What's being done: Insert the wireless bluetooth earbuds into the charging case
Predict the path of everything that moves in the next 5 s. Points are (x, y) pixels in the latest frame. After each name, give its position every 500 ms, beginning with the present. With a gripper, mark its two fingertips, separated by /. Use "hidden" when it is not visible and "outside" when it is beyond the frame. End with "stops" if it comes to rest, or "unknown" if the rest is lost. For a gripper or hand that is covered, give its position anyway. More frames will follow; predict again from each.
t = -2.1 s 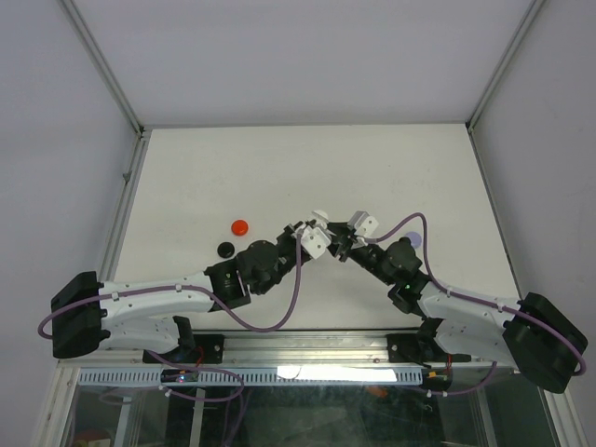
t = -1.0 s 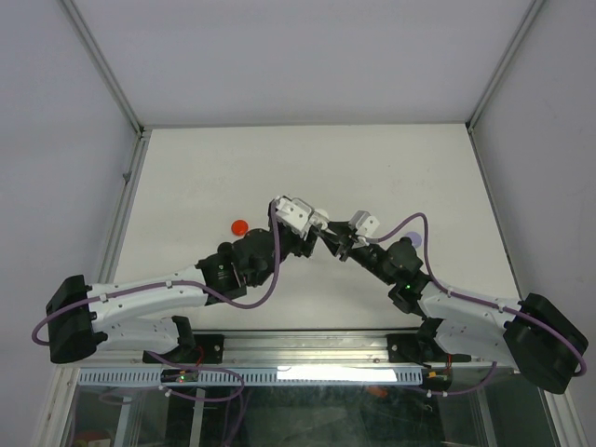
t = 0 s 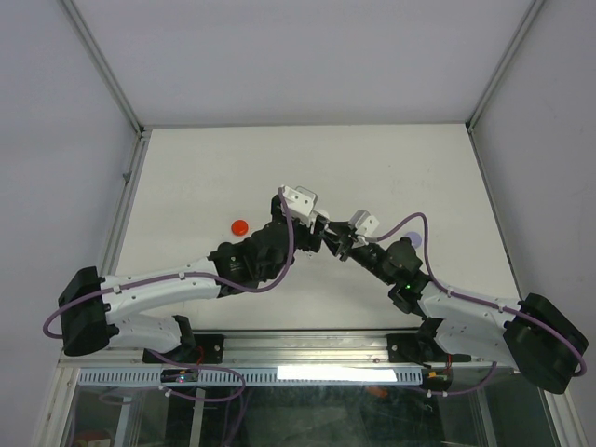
white round charging case: (321, 217) (323, 215) (324, 214) (324, 215) (323, 215) (324, 215) (336, 218) (350, 222) (354, 223) stops
first white earbud: hidden (322, 218) (322, 218) (322, 218) (321, 219) (322, 219) (334, 221) (347, 225) (351, 226) stops
robot's left gripper: (300, 209)/(324, 220) (298, 208)/(323, 218) (286, 210)/(312, 218) (283, 208)/(307, 216) (286, 207)/(309, 215) (290, 208)/(312, 217) (290, 214)/(312, 223) (296, 243)/(312, 251) (307, 243)/(322, 252) (307, 254)/(321, 263) (307, 257)/(320, 264)
robot's right gripper: (315, 227)/(320, 222) (318, 224)/(322, 219) (320, 221)/(325, 217) (320, 222)/(324, 217) (318, 223)/(323, 218) (318, 223)/(322, 218) (328, 220)/(334, 216) (347, 229)/(353, 226) (349, 231)/(354, 228) stops

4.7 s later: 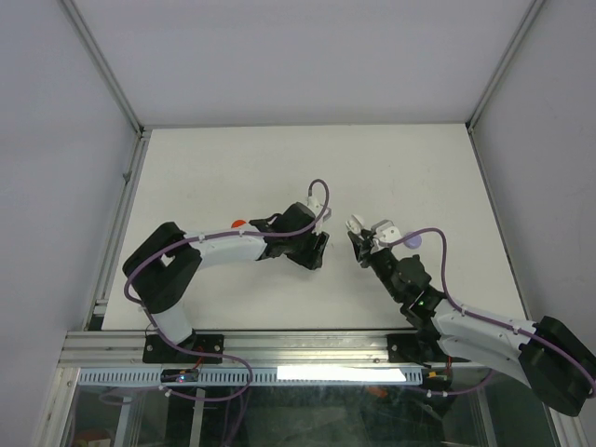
white round charging case: (355, 223) (358, 223) (360, 223) (360, 223) (359, 224) (351, 223) (338, 220) (323, 213) (319, 213) stops
first white earbud: (352, 226) (355, 225) (358, 225) (358, 225) (357, 226) (349, 226) (336, 223) (322, 216) hidden hidden hidden
robot's left gripper: (308, 258)/(321, 265) (309, 251)/(319, 256) (313, 252)/(320, 258) (313, 255)/(318, 259) (313, 256)/(316, 258) (305, 242)/(308, 244) (302, 210)/(306, 212) (311, 209)/(314, 211) (319, 206)/(322, 209) (318, 210)/(321, 213) (315, 212)/(318, 215)
robot's right gripper: (350, 231)/(356, 228) (352, 230)/(358, 227) (355, 230)/(361, 227) (355, 230)/(361, 227) (355, 231)/(360, 228) (349, 234)/(355, 230) (334, 229)/(339, 225) (317, 221)/(322, 216) (310, 223)/(315, 218) stops

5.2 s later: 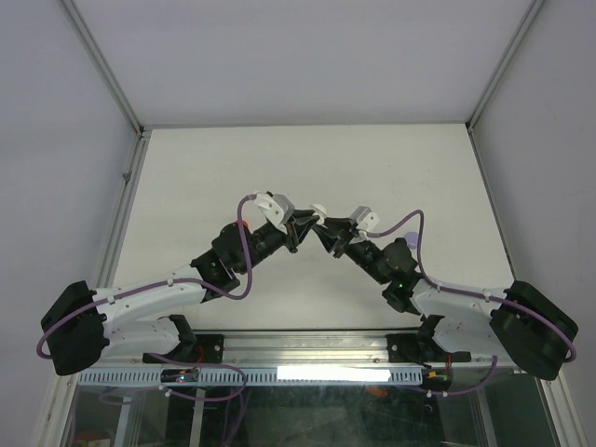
white round charging case: (318, 213) (318, 213) (319, 212) (319, 210) (319, 211) (317, 217) (313, 221) hidden hidden (349, 226) (361, 236)
robot's left gripper: (315, 212)/(318, 215) (315, 215)/(318, 218) (314, 215)/(321, 221) (315, 215)/(327, 222) (319, 217)/(331, 223) (303, 205)/(319, 213) (299, 208)/(315, 218) (308, 215)/(319, 224) (294, 208)/(308, 217) (227, 207)/(259, 208) (193, 208)/(226, 201)
robot's right gripper: (312, 221)/(316, 216) (312, 221)/(316, 217) (312, 221)/(317, 216) (313, 219)/(318, 215) (314, 218)/(319, 214) (313, 220)/(318, 216) (307, 230)/(311, 224) (302, 231)/(305, 226) (310, 231)/(313, 226) (341, 228)/(346, 227) (361, 240)/(366, 242)

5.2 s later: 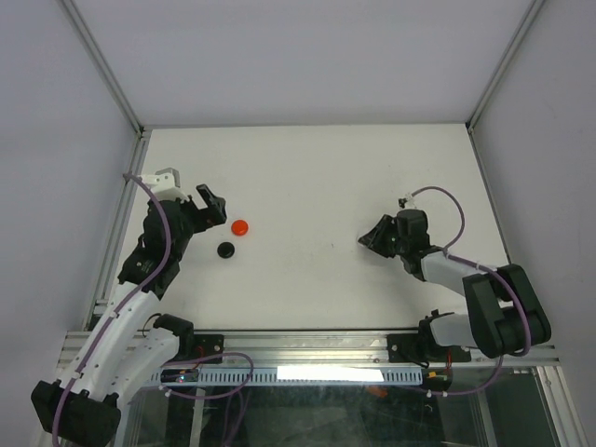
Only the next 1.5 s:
robot's left gripper: (191, 208)/(223, 199) (182, 205)/(214, 197) (145, 212)/(176, 201) (151, 214)/(182, 204)
robot's right gripper: (361, 240)/(365, 242) (365, 236)/(383, 246) (395, 209)/(424, 220) (414, 210)/(447, 217)

